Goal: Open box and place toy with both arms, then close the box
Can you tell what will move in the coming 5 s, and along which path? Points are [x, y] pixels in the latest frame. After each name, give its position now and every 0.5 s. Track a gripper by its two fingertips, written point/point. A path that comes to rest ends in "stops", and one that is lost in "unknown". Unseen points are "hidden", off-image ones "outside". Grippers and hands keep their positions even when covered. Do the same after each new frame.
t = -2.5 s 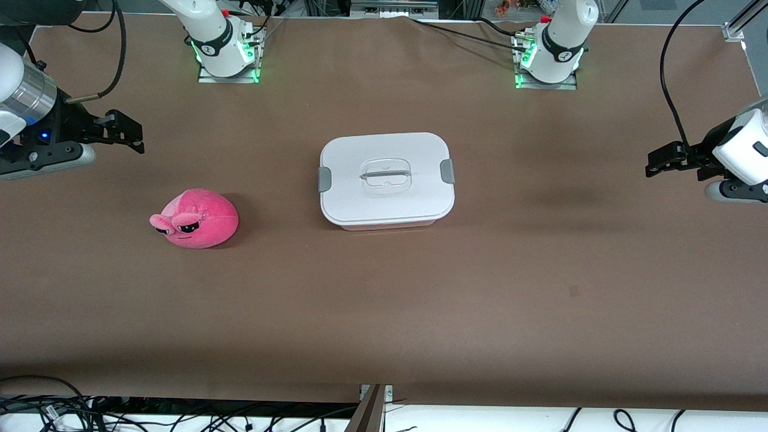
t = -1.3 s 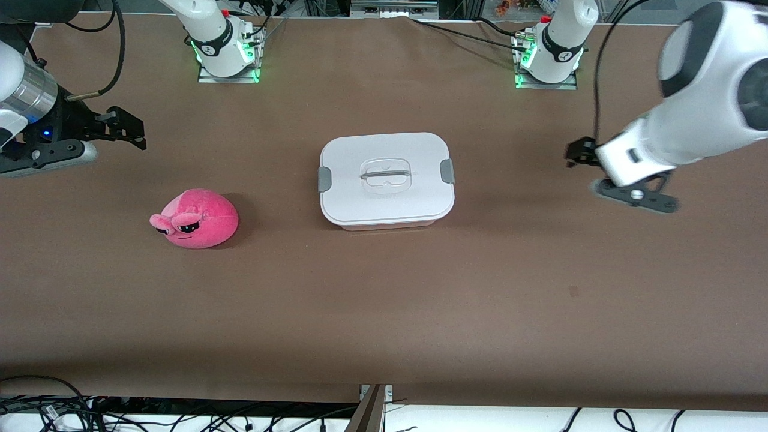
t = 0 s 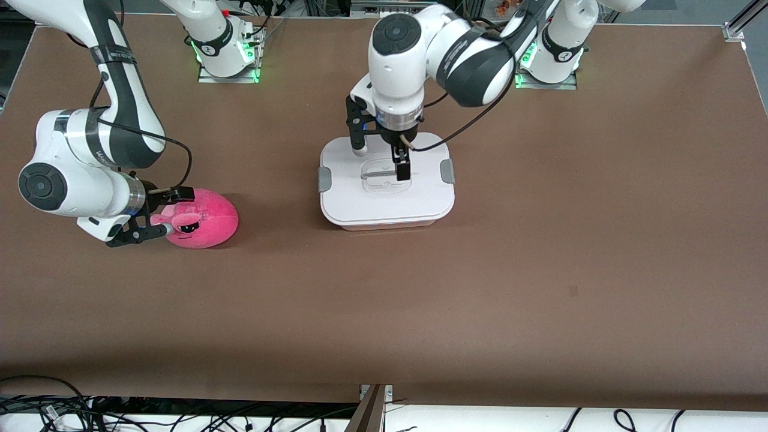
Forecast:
pink plush toy: [196, 218] [195, 220] [195, 222] [194, 223] [183, 224] [192, 213] [237, 200] [282, 187] [320, 183] [352, 185] [352, 188]
white box lid with grey clips: [386, 178] [386, 178] [386, 178] [386, 178] [387, 177] [393, 169] [486, 190] [581, 212] [640, 224] [634, 223] [634, 223]
robot's left gripper: [396, 144]/[402, 177] [392, 153]/[395, 185] [383, 153]/[387, 184] [384, 162]/[386, 180] [386, 170]/[386, 173] [391, 161]/[392, 163] [497, 193]/[498, 196] [606, 217]/[608, 220] [648, 219]/[650, 222] stops
robot's right gripper: [154, 205]/[189, 198] [162, 214]/[195, 208] [177, 213]/[186, 211] [175, 216]/[177, 215] [159, 216]/[161, 215] [168, 205]/[170, 203] [204, 198]/[204, 196] [269, 179]/[269, 177] [314, 167]/[314, 165] [346, 171]/[346, 169] [348, 176]/[347, 174]

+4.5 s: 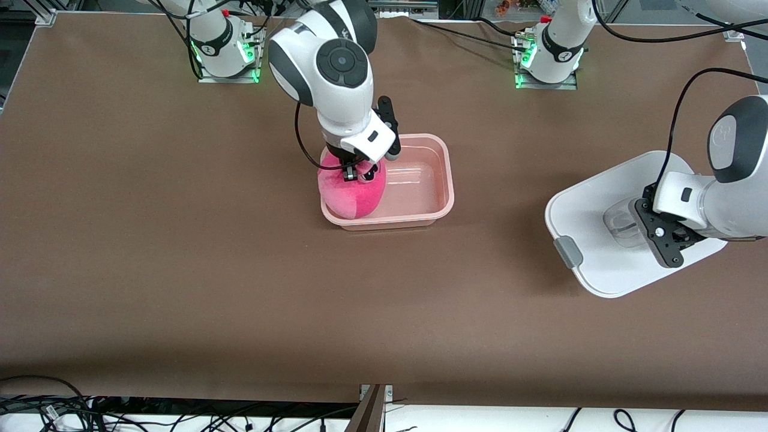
pink plush toy: [352, 185] [352, 188] [362, 191] [374, 190] [386, 189] [398, 188] hidden hidden hidden hidden hidden
white box lid with grey clips: [634, 223] [634, 223] [632, 223] [618, 224] [603, 224] [588, 224] [510, 208] [430, 191] [399, 185] [388, 181] [387, 181]
robot's left gripper: [642, 218]/[644, 221] [642, 218]/[644, 221] [641, 219]/[643, 221] [640, 219]/[641, 222] [635, 219]/[636, 222] [597, 218]/[598, 221] [515, 207]/[516, 210] [427, 185]/[427, 188] [391, 177]/[391, 179] stops
robot's right gripper: [346, 170]/[346, 168] [347, 176]/[347, 174] [357, 184]/[357, 182] [381, 199]/[382, 182] [397, 199]/[399, 169] [363, 210]/[372, 176] [248, 189]/[270, 149] [159, 129]/[199, 97] [108, 128]/[151, 102] [100, 147]/[144, 124] [90, 145]/[136, 122]

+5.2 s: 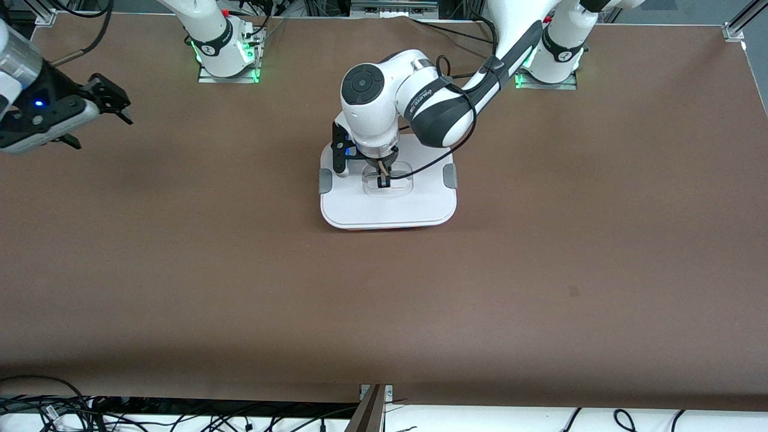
robot's left gripper: [387, 175]/[387, 178] [389, 175]/[390, 178] [388, 174]/[388, 176] [388, 171]/[388, 174] [386, 169]/[386, 171] [387, 170]/[387, 173] [391, 168]/[394, 184] [462, 214]/[486, 246] [580, 255]/[619, 277] [648, 216]/[701, 223] [647, 180]/[695, 182]
robot's right gripper: [78, 143]/[126, 122] [50, 141]/[101, 122] [53, 143]/[104, 123] [57, 144]/[106, 124] [76, 136]/[124, 125] [81, 131]/[129, 123] stops

